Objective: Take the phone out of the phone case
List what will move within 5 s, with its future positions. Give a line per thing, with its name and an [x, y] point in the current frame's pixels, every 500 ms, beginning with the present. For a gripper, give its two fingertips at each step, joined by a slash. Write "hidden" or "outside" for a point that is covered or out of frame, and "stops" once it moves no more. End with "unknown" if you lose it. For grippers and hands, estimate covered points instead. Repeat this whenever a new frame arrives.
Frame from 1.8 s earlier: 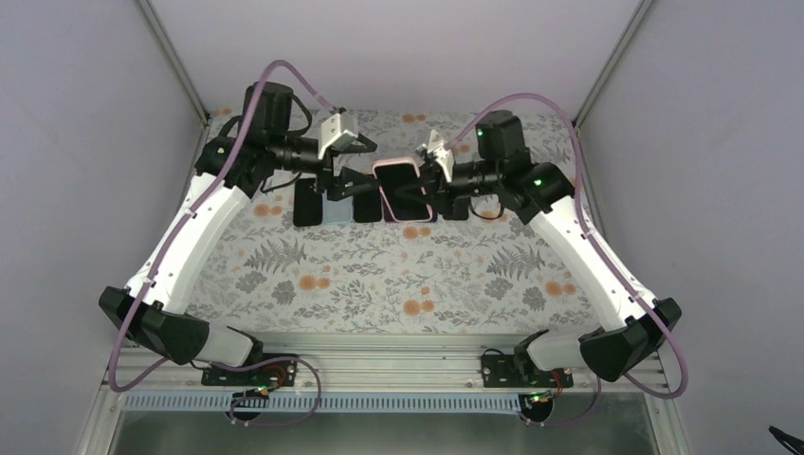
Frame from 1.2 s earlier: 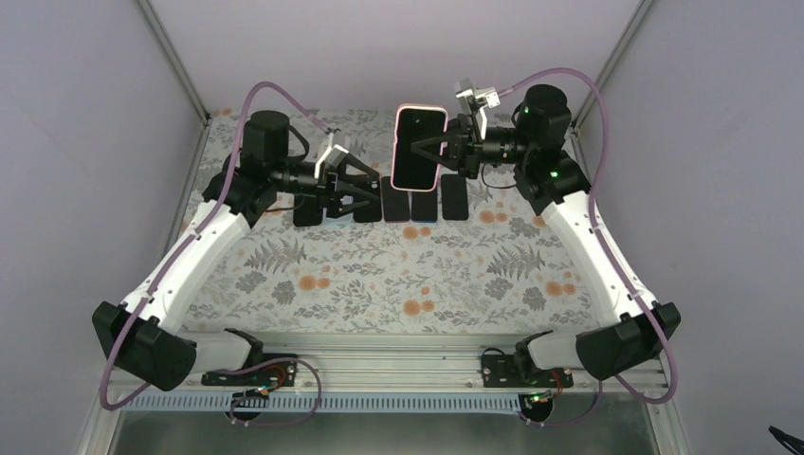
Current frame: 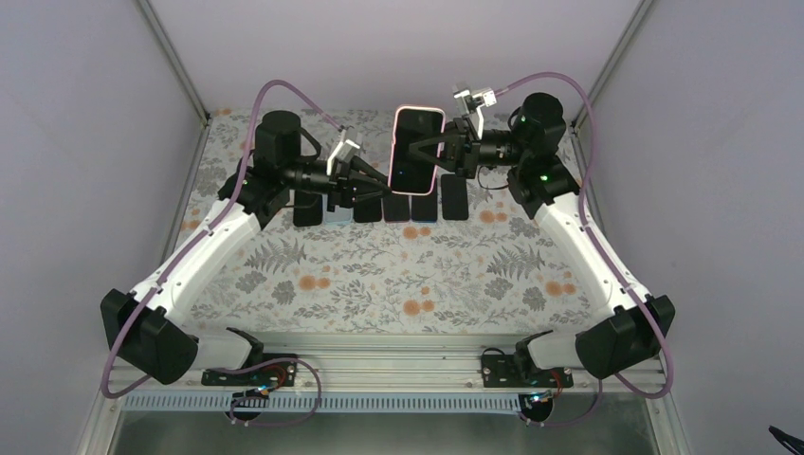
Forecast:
black smartphone: [417, 151] [417, 150] [417, 150] [415, 153] [412, 158] [409, 161] [406, 163] [404, 166] stops
pink phone case: [417, 151] [417, 150] [417, 150] [415, 153] [412, 158] [409, 161] [406, 163] [404, 166] stops
robot's right gripper: [409, 148]/[409, 146] [410, 147]/[410, 145] [411, 148]/[410, 146] [409, 149]/[408, 147] [405, 157]/[404, 155] [401, 157]/[400, 155] [396, 159]/[396, 156] [395, 167]/[394, 165] [394, 173]/[393, 169] [406, 166]/[404, 161] [415, 152]/[414, 150]

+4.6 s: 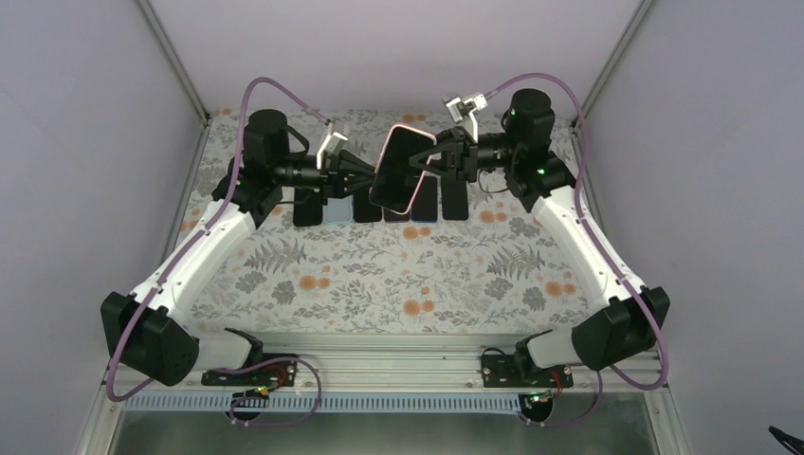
black smartphone: [403, 168] [402, 171] [394, 182] [386, 187] [376, 178] [360, 162] [345, 157] stops
pink phone case: [403, 168] [402, 171] [395, 182] [386, 187] [376, 178] [360, 162] [345, 157] stops
robot's left gripper: [380, 175]/[380, 178] [380, 176]/[380, 181] [382, 184]/[381, 192] [383, 189]/[383, 191] [369, 179]/[369, 180] [352, 164]/[353, 163] [340, 163]/[341, 162] stops
robot's right gripper: [411, 160]/[409, 156] [413, 155]/[413, 153] [404, 168]/[403, 167] [394, 173]/[393, 171] [393, 150]/[390, 140] [384, 150]/[401, 121] [353, 189]/[373, 157] [340, 193]/[359, 162] [340, 187]/[359, 158] [337, 179]/[356, 150] [342, 166]/[349, 153]

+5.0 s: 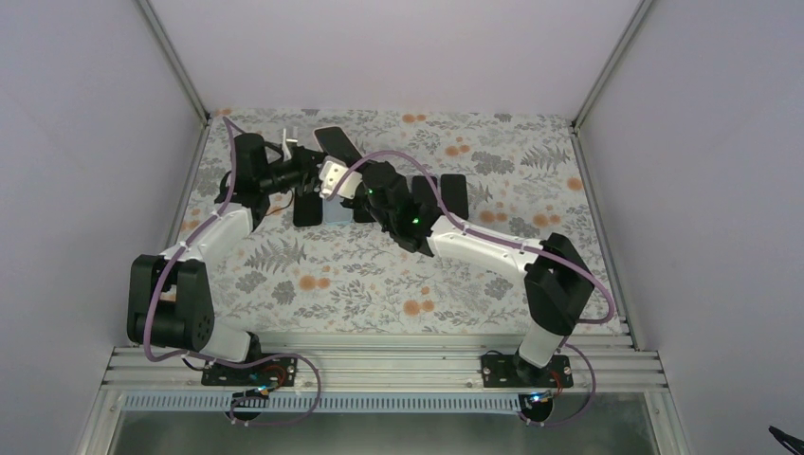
black smartphone: [343, 156] [343, 158] [365, 133] [399, 97] [398, 104] [399, 109] [401, 114] stops
pink phone case: [342, 157] [340, 161] [332, 163] [316, 162] [301, 155] [274, 181] [273, 204] stops
robot's left gripper: [337, 161]/[338, 159] [337, 163]/[338, 162] [328, 166]/[329, 165] [314, 171]/[315, 170] [293, 161]/[295, 161] [264, 189]/[267, 189] [265, 212]/[267, 211] [265, 212]/[267, 212] [266, 212]/[268, 212] [265, 211]/[270, 210] [242, 200]/[262, 197]
robot's right gripper: [342, 165]/[349, 153] [346, 162]/[347, 159] [354, 149]/[355, 147] [407, 110]/[409, 108] [411, 123]/[412, 121] [414, 129]/[415, 127] [415, 133]/[417, 132] stops

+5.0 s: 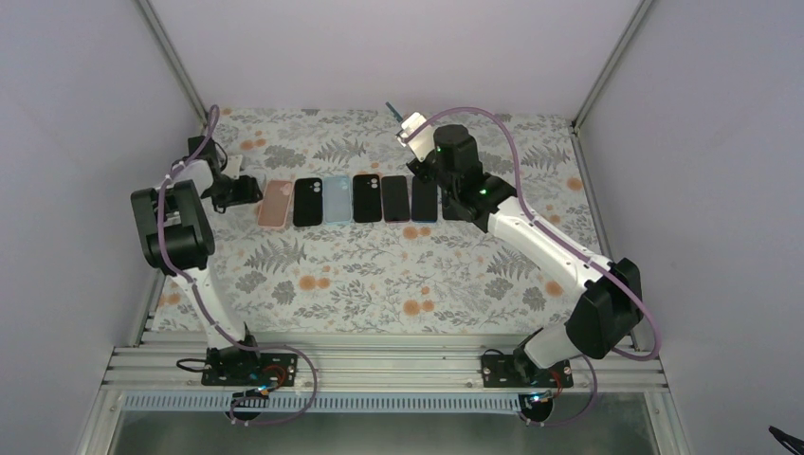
black smartphone: [401, 118] [398, 111] [375, 112] [357, 130] [342, 145] [339, 153] [336, 160] [334, 162] [341, 174] [354, 189] [373, 195]
robot's left gripper: [241, 200]/[262, 197] [208, 143]/[246, 141] [235, 99]/[262, 102] [287, 126]/[296, 122] [305, 139]/[310, 132] [315, 147]/[317, 141] [318, 149]/[318, 148] [314, 146]/[315, 145] [321, 153]/[322, 153] [342, 169]/[342, 171] [354, 175]/[353, 180]
robot's right gripper: [416, 136]/[418, 135] [416, 129]/[418, 128] [390, 128]/[391, 126] [363, 149]/[364, 147] [348, 167]/[349, 166] [340, 183]/[340, 182] [341, 192]/[342, 183] [336, 208]/[348, 172] [345, 196]/[366, 152] [362, 205]/[373, 180] [368, 199]/[369, 197]

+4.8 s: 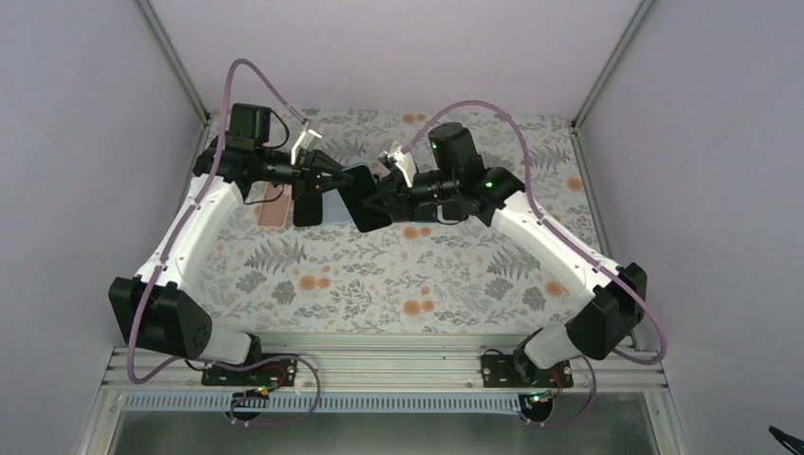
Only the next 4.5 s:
black smartphone: [363, 197] [393, 189] [460, 186] [493, 193] [493, 191] [487, 194] stops
robot's left gripper: [352, 176]/[352, 178] [352, 157]/[355, 184] [347, 150]/[356, 178] [346, 150]/[357, 177] [344, 150]/[355, 175] [337, 149]/[347, 170] [333, 149]/[344, 169] [317, 141]/[332, 159] [279, 99]/[308, 118] [205, 131]/[244, 136]
robot's right gripper: [365, 201]/[367, 195] [390, 191]/[391, 190] [469, 185]/[470, 185] [499, 197]/[500, 197] [496, 189]/[497, 190] [489, 194]/[490, 195] [486, 192]/[493, 197] [488, 185]/[507, 192] [503, 149]/[525, 147] [517, 152]/[544, 143]

